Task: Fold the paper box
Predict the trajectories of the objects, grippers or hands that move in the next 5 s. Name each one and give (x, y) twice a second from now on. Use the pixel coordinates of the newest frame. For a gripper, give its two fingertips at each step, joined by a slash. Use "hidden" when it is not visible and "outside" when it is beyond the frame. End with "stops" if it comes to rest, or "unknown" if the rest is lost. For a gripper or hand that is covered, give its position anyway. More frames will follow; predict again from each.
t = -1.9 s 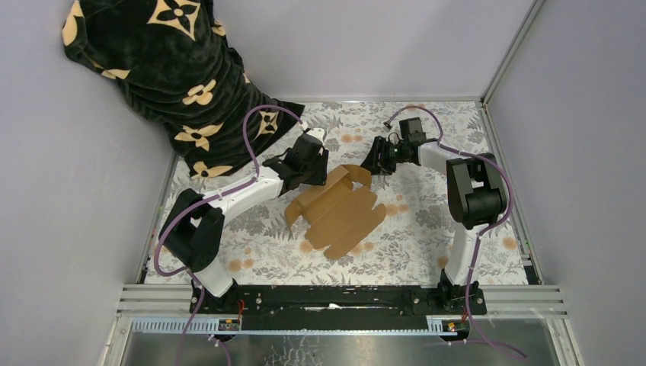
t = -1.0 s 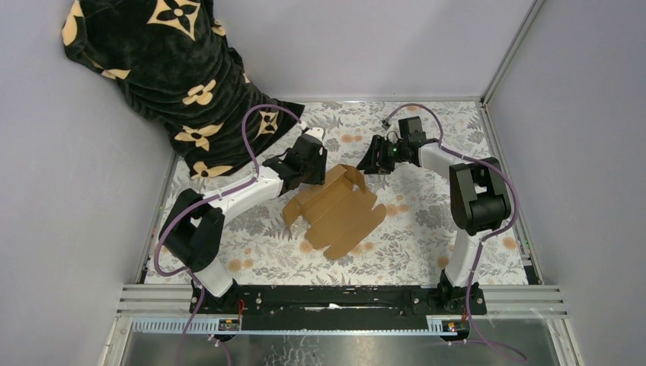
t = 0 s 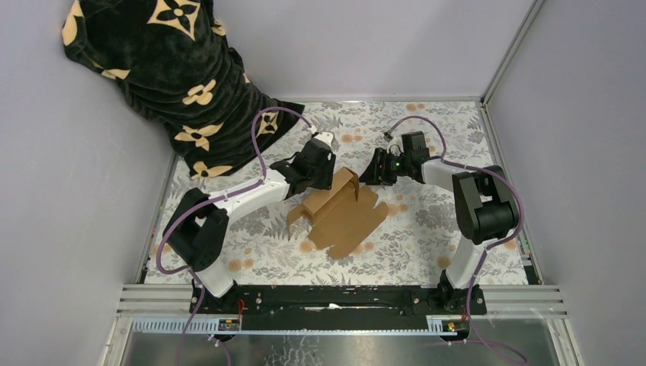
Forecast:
robot's right gripper: (359, 180)/(366, 182) (355, 185)/(362, 185) (350, 184)/(358, 182) (349, 180)/(357, 177) (346, 177)/(353, 174) (346, 174)/(350, 172) (349, 172)/(352, 171) (360, 183)/(362, 182) (362, 186)/(364, 185) (359, 183)/(363, 182) (359, 177)/(362, 177)

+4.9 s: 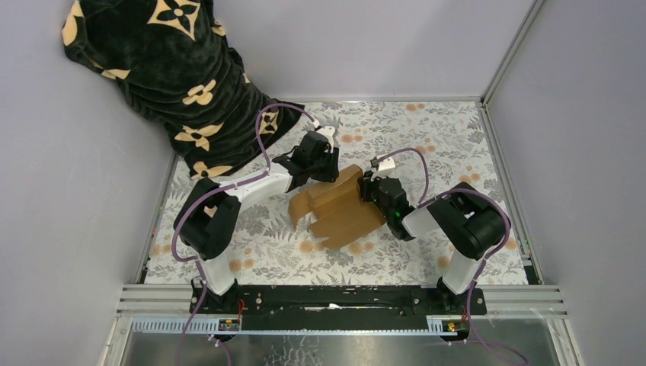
robot's left gripper: (329, 173)/(338, 175) (328, 171)/(338, 173) (328, 171)/(338, 173) (326, 164)/(338, 166) (276, 164)/(283, 162) (276, 190)/(283, 188) (291, 188)/(298, 186) (298, 190)/(305, 188) (305, 187)/(312, 185) (310, 182)/(316, 181) (310, 181)/(317, 180)
robot's right gripper: (359, 178)/(362, 177) (360, 176)/(363, 175) (362, 177)/(364, 176) (373, 179)/(374, 178) (374, 181)/(375, 181) stops

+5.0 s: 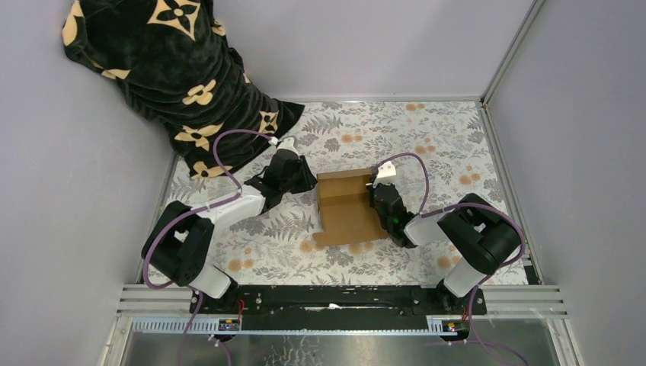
robot's left gripper: (310, 181)/(317, 180) (318, 197)/(325, 196) (308, 212)/(315, 210) (315, 217)/(322, 216) (310, 218)/(318, 217) (311, 221)/(318, 221) (318, 220)/(325, 219) (317, 201)/(325, 201) (285, 183)/(295, 180) (276, 198)/(283, 195) (286, 194)/(293, 192)

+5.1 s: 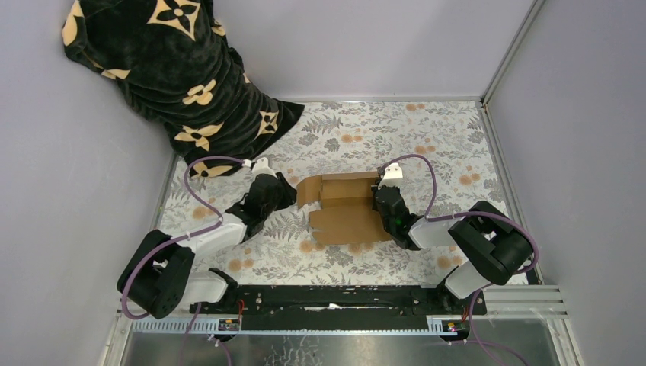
robot's left gripper: (289, 193)/(296, 190) (298, 193)/(306, 191) (305, 193)/(312, 191) (310, 193)/(317, 191) (311, 196)/(322, 194) (315, 195)/(327, 194) (317, 193)/(327, 192) (318, 190)/(326, 189) (318, 189)/(321, 188) (316, 188)/(319, 188) (314, 189)/(316, 189)

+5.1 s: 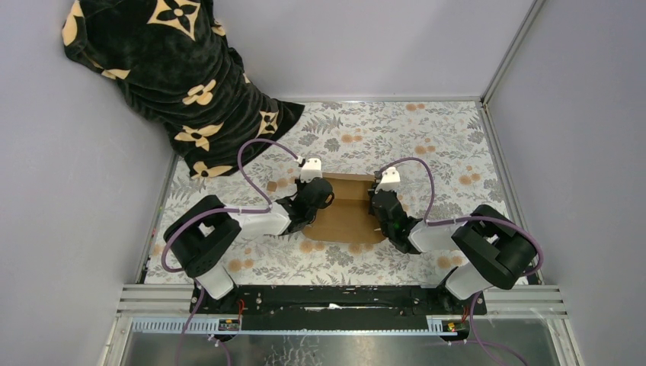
robot's left gripper: (312, 188)/(316, 188) (310, 186)/(314, 186) (314, 186)/(314, 186) (308, 185)/(316, 185) (302, 183)/(316, 183) (298, 177)/(316, 177) (288, 168)/(306, 167) (284, 159)/(302, 157) (290, 169)/(307, 166) (291, 172)/(308, 170) (291, 176)/(307, 174)
robot's right gripper: (374, 192)/(374, 192) (373, 192)/(374, 192) (374, 193)/(375, 193) (375, 193)/(376, 193) (375, 192)/(376, 192) (372, 190)/(373, 190) (361, 186)/(361, 185) (365, 205)/(366, 204) (352, 200)/(364, 191) (368, 164)/(389, 156) (400, 199)/(421, 200)

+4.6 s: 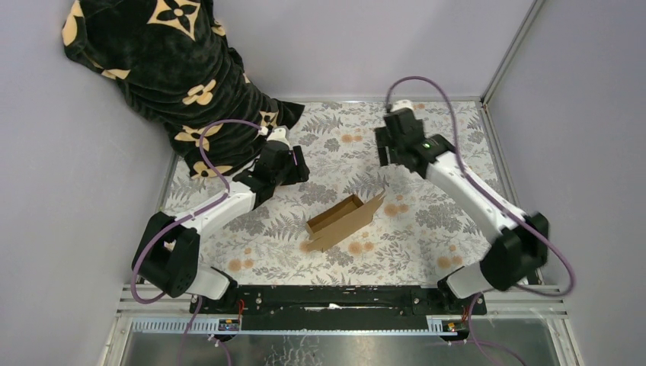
brown cardboard box: (344, 220) (344, 220) (341, 219) (335, 215) (333, 211) (343, 206) (350, 200) (358, 193) stops
robot's left gripper: (291, 172)/(308, 170) (290, 181)/(307, 178) (290, 192)/(306, 189) (290, 208)/(305, 206) (303, 215)/(317, 214) (304, 234)/(319, 232) (327, 243)/(342, 241) (332, 219)/(346, 216) (322, 205)/(338, 203) (265, 183)/(282, 174) (253, 189)/(270, 181)
robot's right gripper: (386, 156)/(412, 151) (398, 217)/(417, 219) (366, 220)/(381, 224) (356, 210)/(371, 215) (344, 173)/(356, 178) (372, 176)/(387, 181) (380, 196)/(396, 200) (397, 195)/(416, 201) (406, 204)/(423, 212) (398, 207)/(413, 214) (385, 212)/(400, 218)

